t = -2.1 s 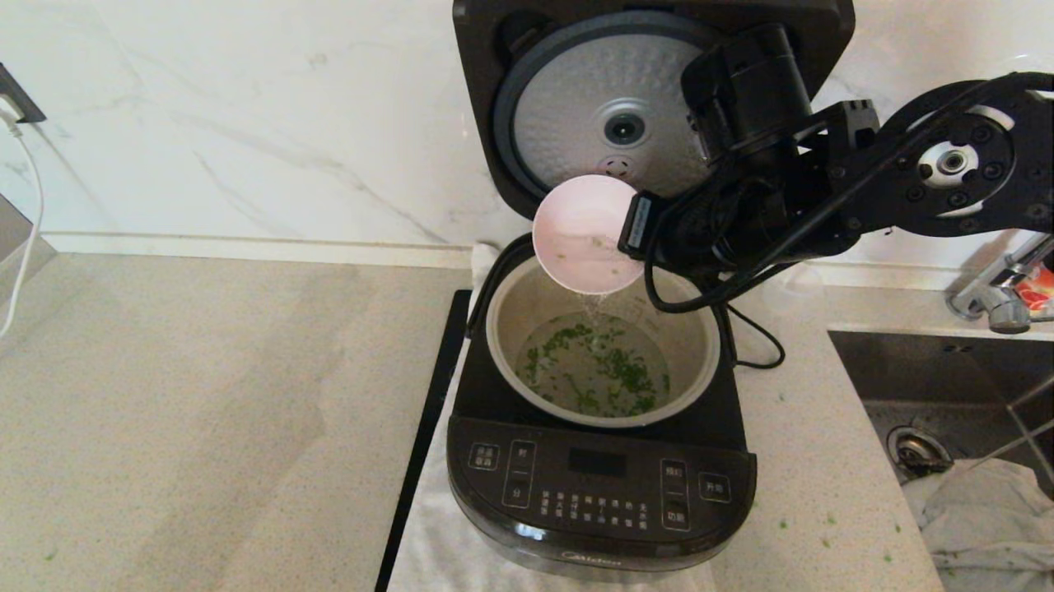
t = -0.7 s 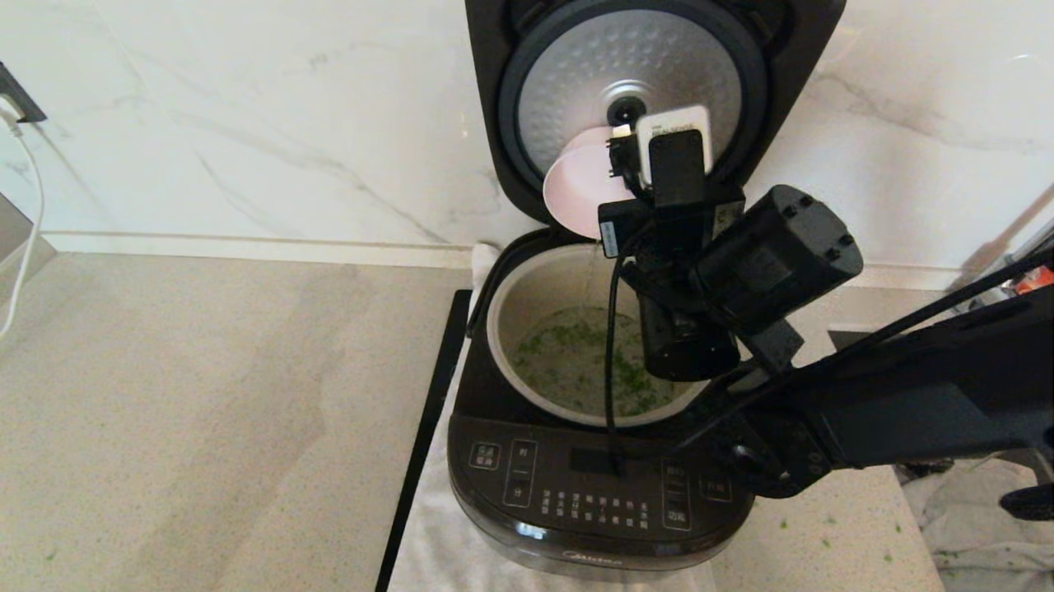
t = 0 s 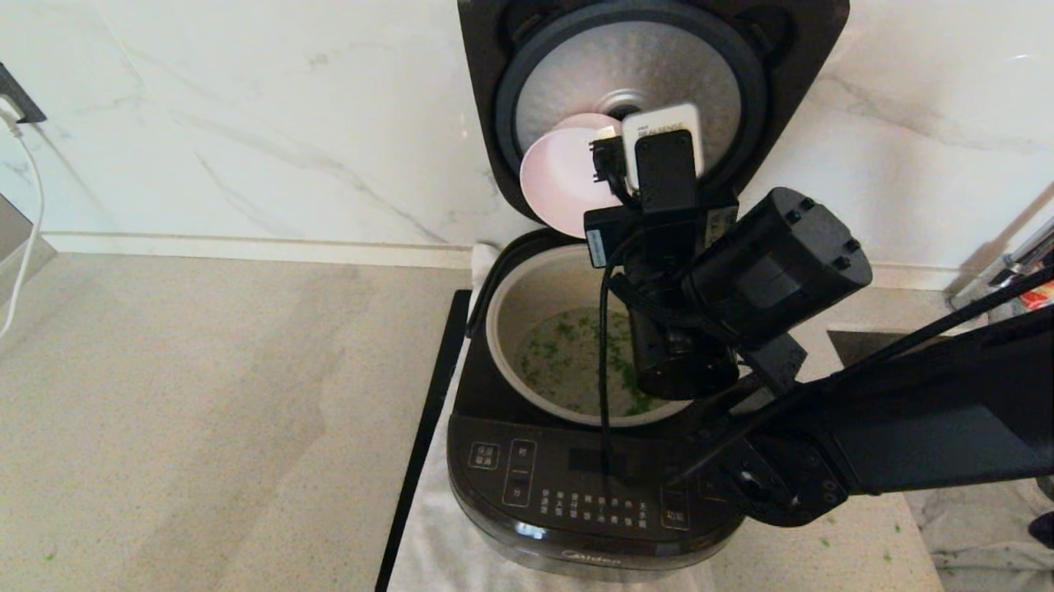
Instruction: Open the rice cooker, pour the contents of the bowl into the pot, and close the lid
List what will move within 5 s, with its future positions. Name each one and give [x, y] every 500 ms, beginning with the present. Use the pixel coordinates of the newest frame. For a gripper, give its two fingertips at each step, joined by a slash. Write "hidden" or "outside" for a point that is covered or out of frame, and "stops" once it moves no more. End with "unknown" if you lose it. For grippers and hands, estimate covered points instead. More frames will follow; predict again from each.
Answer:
pink bowl: [581, 176] [564, 204] [573, 219] [658, 241] [876, 378] [908, 488] [873, 519] [849, 516] [828, 515] stops
black robot gripper: [614, 204]/[626, 214] [600, 225]/[614, 234] [616, 233]/[631, 238] [708, 247]/[726, 250] [915, 386]/[929, 393] [945, 499]/[956, 506] [904, 530]/[914, 536] [873, 524]/[884, 531] [857, 512]/[868, 520] [931, 459]/[944, 470] [986, 419]/[1000, 434]

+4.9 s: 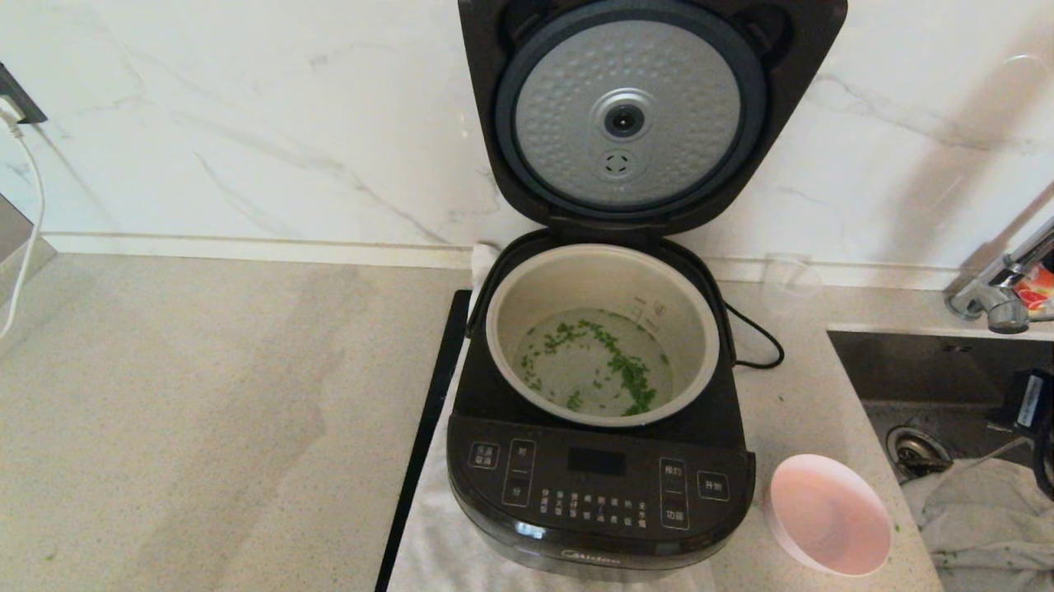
black robot gripper: [986, 419]/[1000, 434] outside outside outside outside [1021, 322]/[1031, 329] [1020, 321]/[1029, 327] stops

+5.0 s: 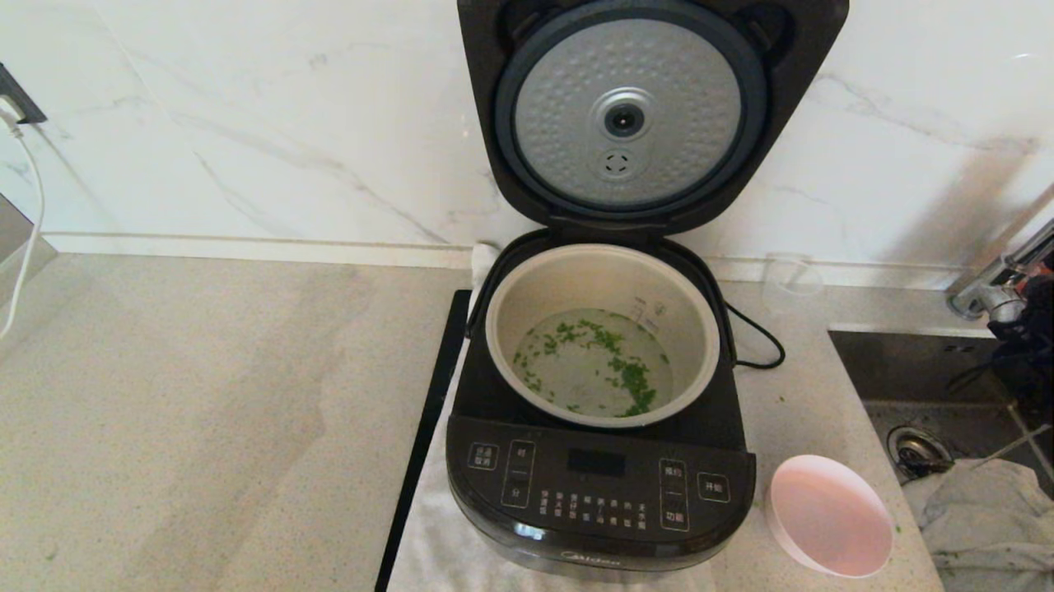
black robot gripper: [1014, 316]/[1024, 322] [1011, 313]/[1021, 319] [1010, 311]/[1019, 317] [1008, 309]/[1018, 316] [1008, 309]/[1018, 316] [1009, 309]/[1019, 316] [1010, 309]/[1020, 316] [1011, 309]/[1021, 316] [1010, 306]/[1020, 313] [999, 302]/[1009, 308] [992, 293]/[1002, 299]

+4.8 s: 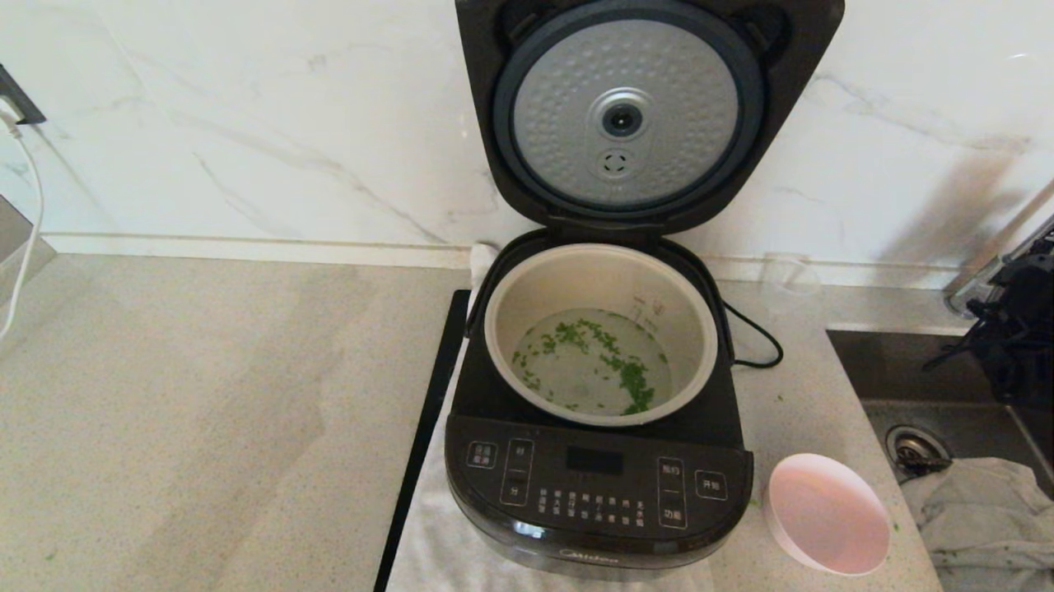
black rice cooker lid: [639, 92] [639, 92] [639, 92] [639, 92] [639, 92] [639, 92] [639, 92] [639, 94] [640, 101] [640, 107] [638, 168]
black robot gripper: [993, 298]/[1003, 304] [990, 285]/[1000, 292] [976, 273]/[984, 280] [951, 236]/[955, 245] [906, 148]/[903, 160] [870, 67]/[868, 78] [835, 32]/[832, 43] [795, 30]/[794, 41] [786, 45]/[784, 57] [776, 61]/[774, 73] [759, 134]/[757, 146]

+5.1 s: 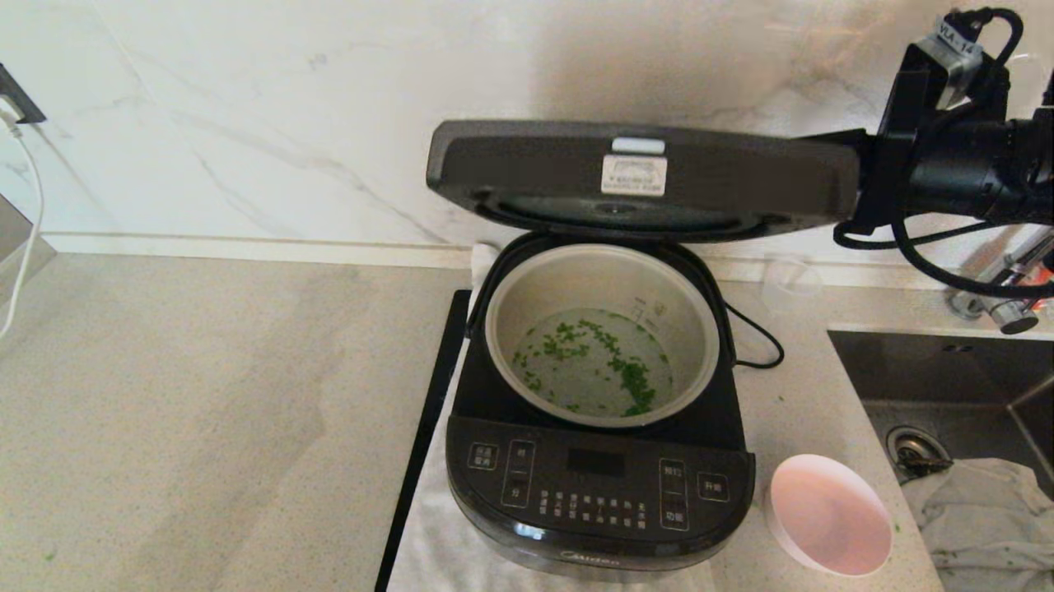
black rice cooker lid: [637, 179] [613, 309] [606, 327] stops
black robot gripper: [756, 146]/[754, 158] [721, 279]/[719, 290] [701, 324]/[699, 336] [691, 352]/[689, 363] [715, 334]/[713, 346] [777, 299]/[775, 311] [815, 437]/[816, 449] [797, 500]/[798, 513] [741, 513]/[743, 526] [706, 515]/[707, 529] [706, 506]/[708, 521]

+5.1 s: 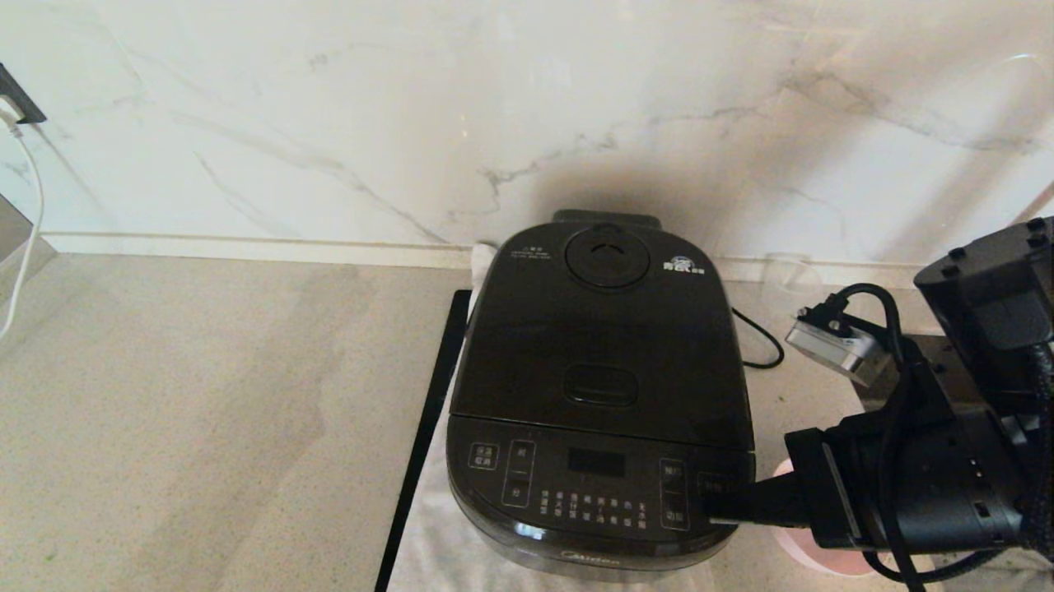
black robot gripper: [706, 505]/[708, 520] [711, 494]/[713, 509] [710, 485]/[712, 500] [703, 482]/[705, 497] [697, 482]/[698, 497] [690, 481]/[692, 496] [690, 479]/[691, 494] [693, 477]/[695, 492] outside outside outside

